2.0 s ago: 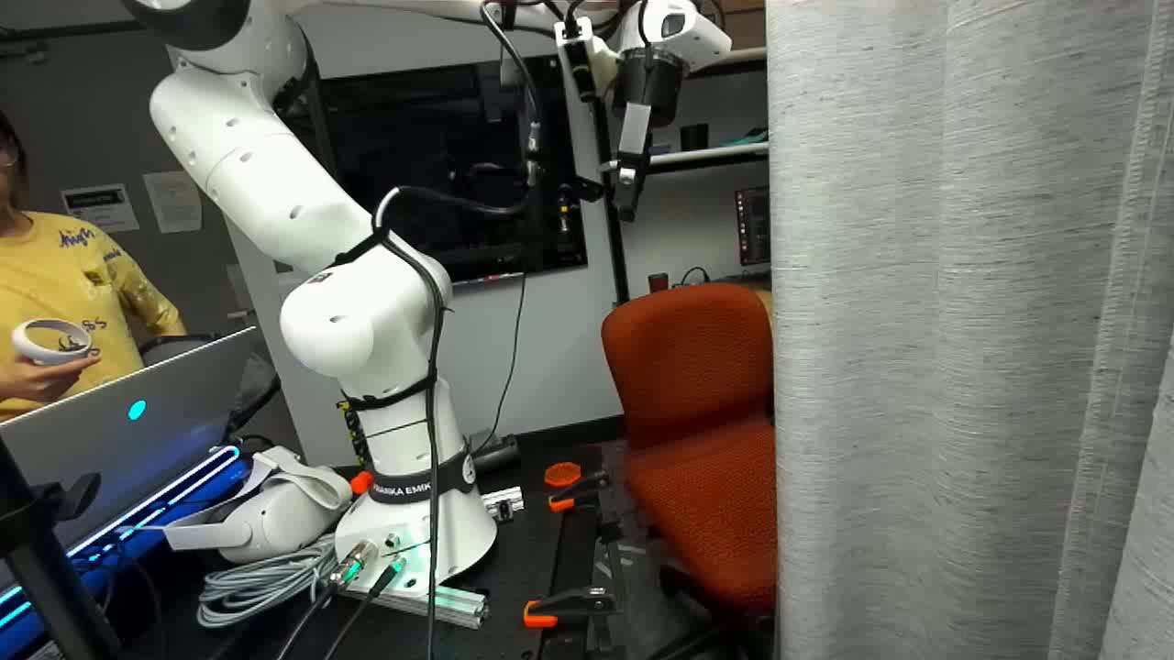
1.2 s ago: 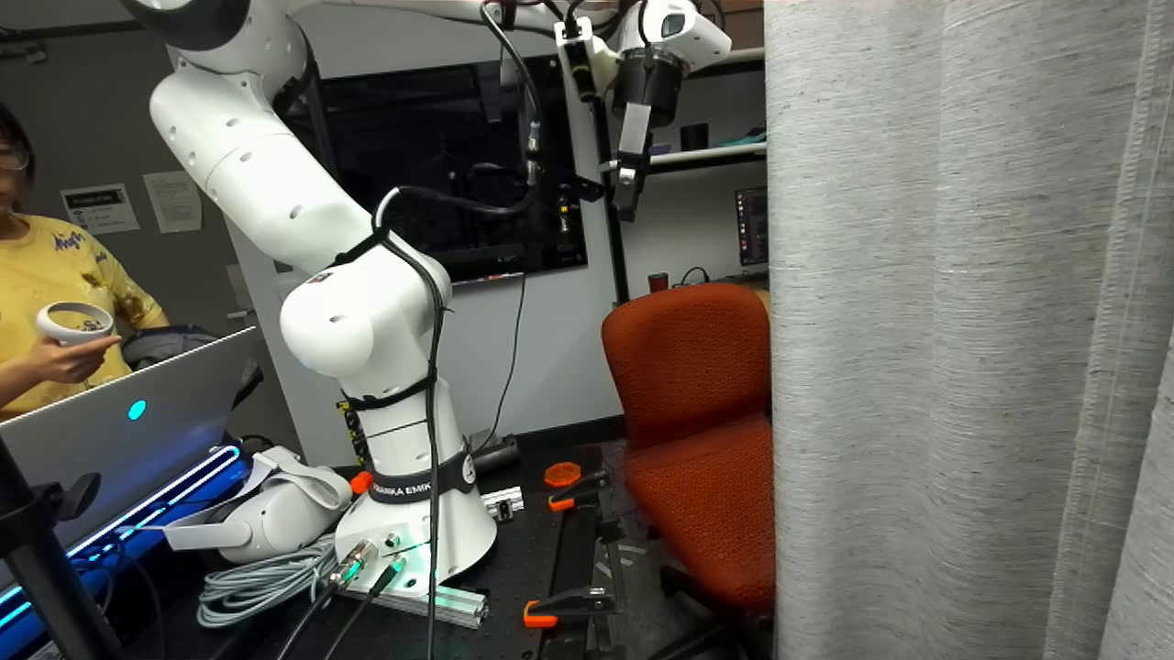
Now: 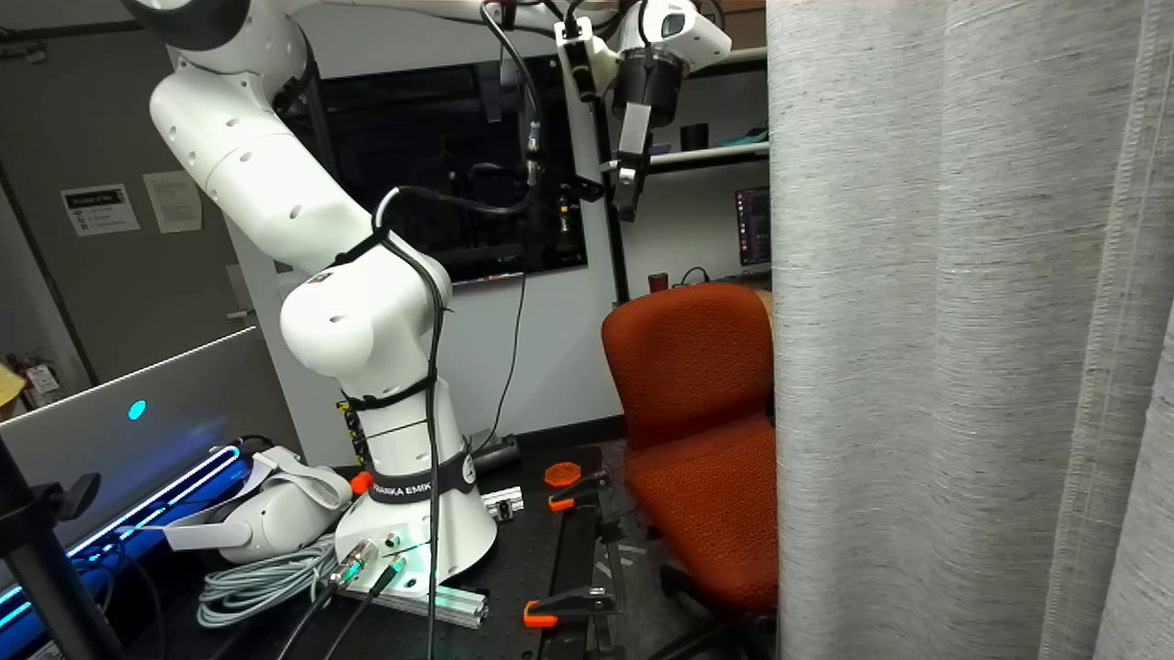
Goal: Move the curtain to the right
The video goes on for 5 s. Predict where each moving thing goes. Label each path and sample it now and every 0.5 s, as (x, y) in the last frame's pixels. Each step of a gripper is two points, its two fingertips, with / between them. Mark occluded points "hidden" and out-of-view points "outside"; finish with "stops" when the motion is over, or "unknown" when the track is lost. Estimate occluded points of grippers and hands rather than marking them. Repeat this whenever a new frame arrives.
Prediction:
gripper: (624, 206)/(627, 220) (624, 206)/(627, 220) (624, 206)/(627, 220) (624, 206)/(627, 220) (640, 189)/(646, 204) (685, 117)/(687, 140) (740, 49)/(735, 77) (742, 53)/(738, 81) (789, 24)/(786, 47) outside outside

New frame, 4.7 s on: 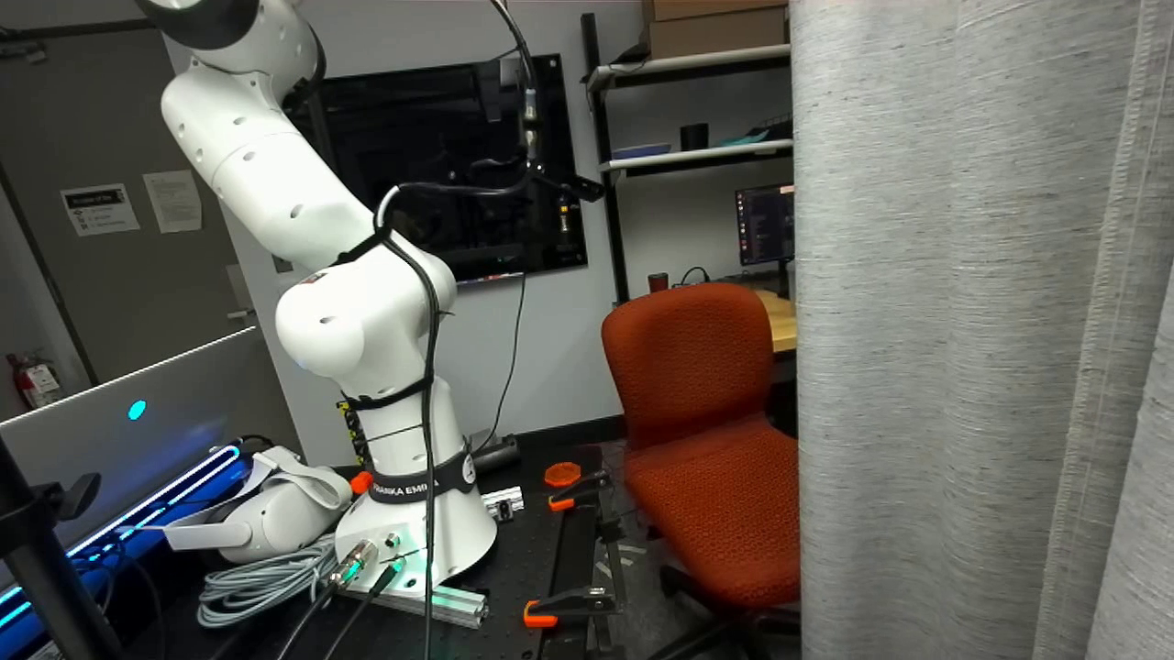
grey curtain: (985, 330) (993, 331) (1002, 333) (1017, 340) (1047, 353) (1104, 445) (1147, 550) hidden hidden (1165, 631) (1156, 579)

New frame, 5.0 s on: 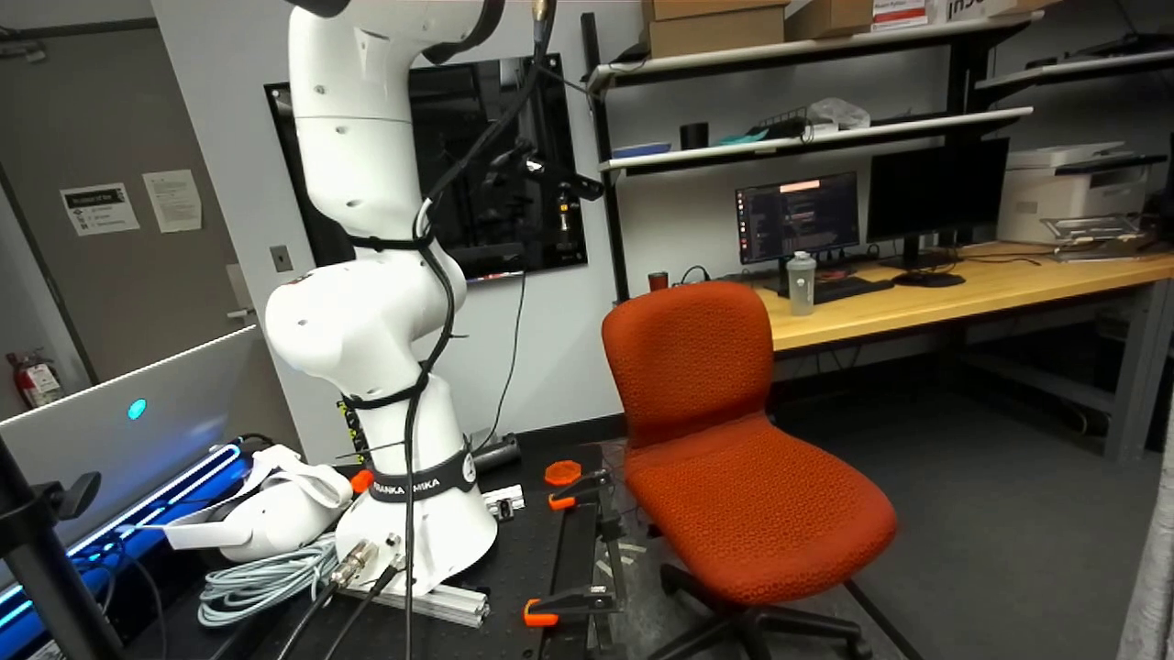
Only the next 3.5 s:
grey curtain: (1156, 579) (1113, 389) (1103, 362) (1095, 348) (1081, 340) (1056, 339) (1014, 336) (1012, 337)
gripper: outside outside outside outside outside outside outside/(799, 21) outside/(781, 33)

